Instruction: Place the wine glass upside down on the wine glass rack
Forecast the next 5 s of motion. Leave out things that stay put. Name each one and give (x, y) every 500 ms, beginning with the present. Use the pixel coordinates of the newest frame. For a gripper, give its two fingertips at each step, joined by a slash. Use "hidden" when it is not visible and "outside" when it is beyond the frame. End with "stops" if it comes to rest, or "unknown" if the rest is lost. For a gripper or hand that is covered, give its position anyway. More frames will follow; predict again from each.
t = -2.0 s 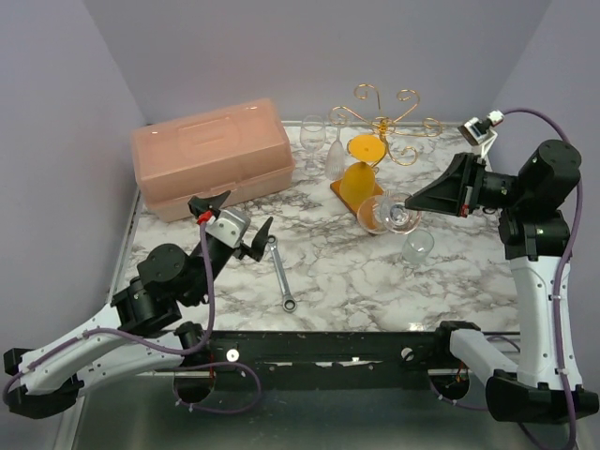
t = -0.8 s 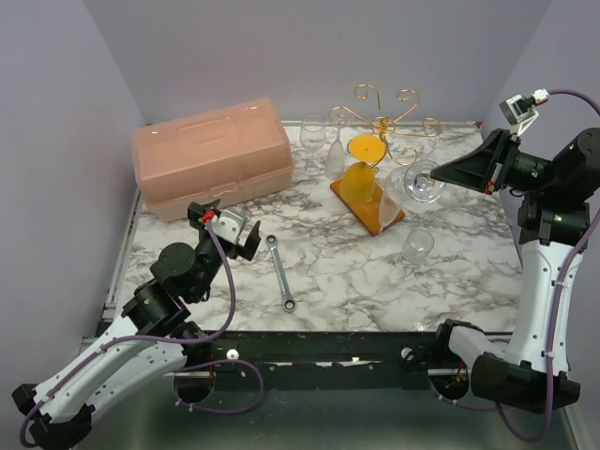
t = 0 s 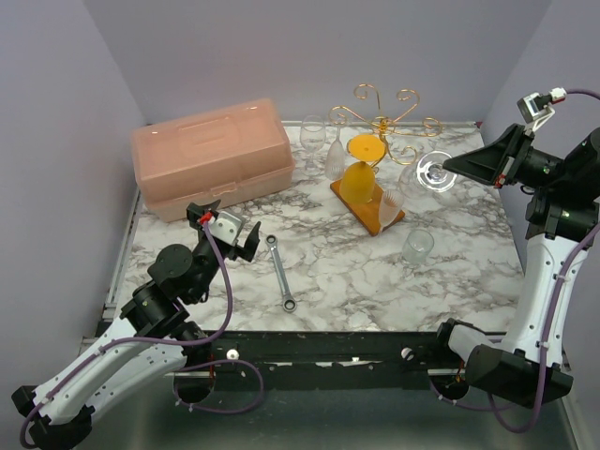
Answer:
clear round wine glass: (426, 176) (427, 177) (430, 176) (440, 170) (444, 164) (450, 161) (456, 154) (452, 142) (436, 133) (424, 129) (418, 130)
robot's right gripper: (445, 161)/(445, 161) (446, 163)/(445, 163) (448, 163)/(448, 163) (454, 153)/(455, 154) (458, 145)/(458, 145) (461, 143)/(461, 143) (470, 135)/(470, 136) (469, 123)/(470, 124) (456, 112)/(456, 112) (440, 107)/(440, 108) (431, 109)/(431, 110)

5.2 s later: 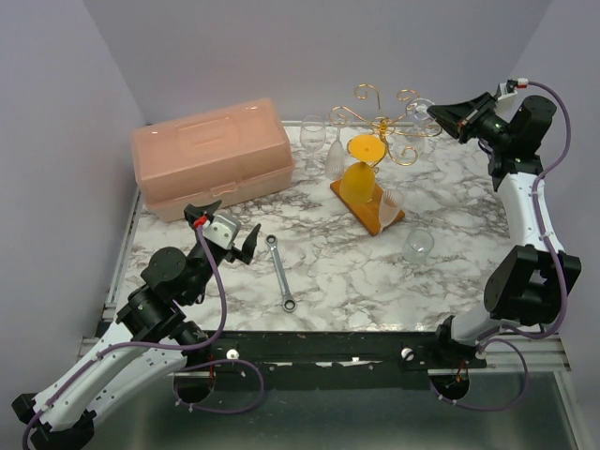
clear round wine glass: (415, 130) (414, 132) (418, 134) (422, 137) (427, 139) (425, 139) (427, 141) stops
robot's right gripper: (429, 110)/(429, 111) (430, 113)/(429, 113) (437, 119)/(437, 120) (445, 118)/(445, 119) (443, 116)/(443, 117) (441, 112)/(441, 116) (442, 108)/(442, 115) (442, 104)/(443, 116) (443, 103)/(444, 115) (445, 104)/(448, 116) (452, 103)/(458, 116)

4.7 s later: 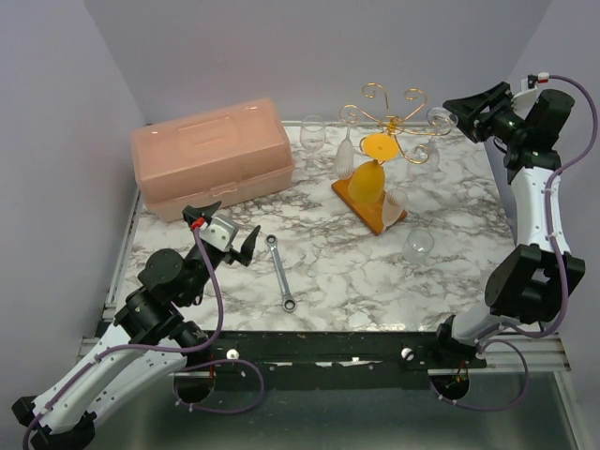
robot's right gripper: (446, 103)/(450, 117) (464, 107)/(470, 120) (466, 111)/(470, 125) (465, 112)/(470, 126) (464, 115)/(469, 129) (465, 118)/(470, 133) (473, 127)/(477, 141) (476, 144)/(481, 156) (466, 161)/(473, 171) (456, 182)/(467, 188) (449, 198)/(463, 199)

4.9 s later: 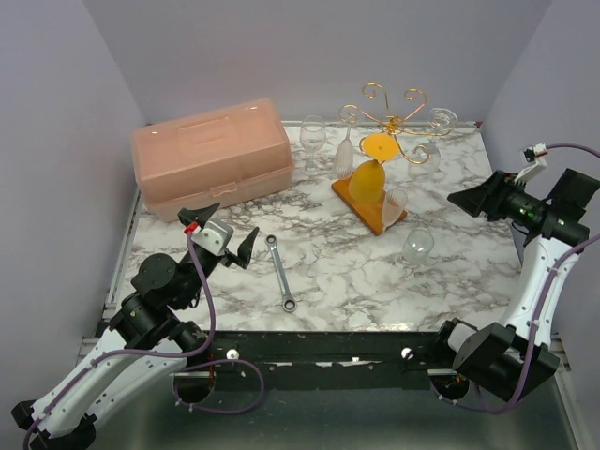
robot's right gripper: (450, 195)/(464, 196) (446, 208)/(460, 205) (441, 219)/(456, 213) (436, 228)/(451, 219) (426, 238)/(440, 227) (416, 246)/(427, 230) (409, 253)/(416, 230) (396, 255)/(398, 229) (399, 245)/(401, 209) (397, 222)/(399, 202) (392, 217)/(392, 204)

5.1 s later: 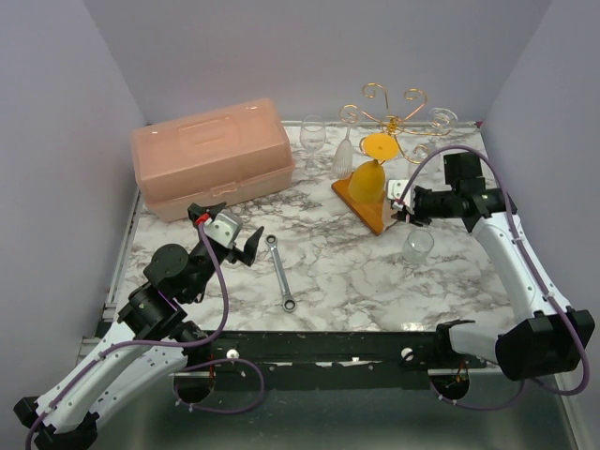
ribbed clear flute glass: (392, 213) (392, 213) (393, 217) (390, 221) (387, 225) (382, 230) (377, 235) (371, 242) (365, 247) (359, 252) (353, 257)
yellow goblet: (372, 169) (372, 169) (381, 161) (370, 169) (359, 177) stops
slim ribbed clear flute glass: (344, 148) (345, 148) (354, 142) (343, 148) (331, 154) (331, 154) (334, 153) (337, 152) stops
robot's left gripper: (228, 203)/(263, 226) (228, 204)/(263, 226) (228, 203)/(263, 226) (228, 203)/(263, 226) (228, 203)/(263, 226) (228, 203)/(263, 226) (227, 203)/(262, 226) (256, 220)/(284, 238) (300, 273)/(313, 260) (308, 279)/(319, 264) (310, 287)/(320, 275)
robot's right gripper: (391, 216)/(391, 206) (389, 216)/(389, 213) (390, 223)/(391, 221) (389, 225)/(389, 222) (387, 227)/(387, 225) (386, 229)/(386, 226) (383, 232)/(383, 230) (375, 243)/(375, 241) (370, 253)/(370, 251) stops

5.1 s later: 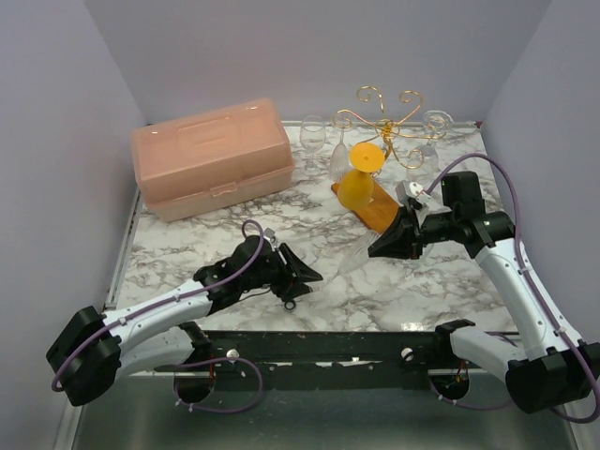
ribbed clear flute glass: (353, 257) (353, 257) (351, 252) (333, 260) (328, 273) (327, 292) (329, 292) (331, 290) (333, 282) (341, 277) (347, 268)
robot's left gripper: (313, 287)/(321, 277) (319, 286)/(320, 285) (313, 283)/(313, 283) (284, 270)/(284, 270) (272, 258)/(272, 258) (281, 256)/(282, 256) (291, 251)/(292, 251) (301, 249)/(301, 249) (308, 244)/(308, 244) (327, 248)/(327, 248) (341, 243)/(341, 243)
robot's right gripper: (369, 252)/(368, 250) (369, 251)/(369, 249) (373, 268)/(370, 241) (384, 261)/(386, 225) (384, 259)/(383, 225) (381, 258)/(380, 225) (378, 254)/(379, 223) (376, 254)/(375, 226) (373, 254)/(371, 230) (367, 241)/(368, 229) (364, 241)/(367, 237)

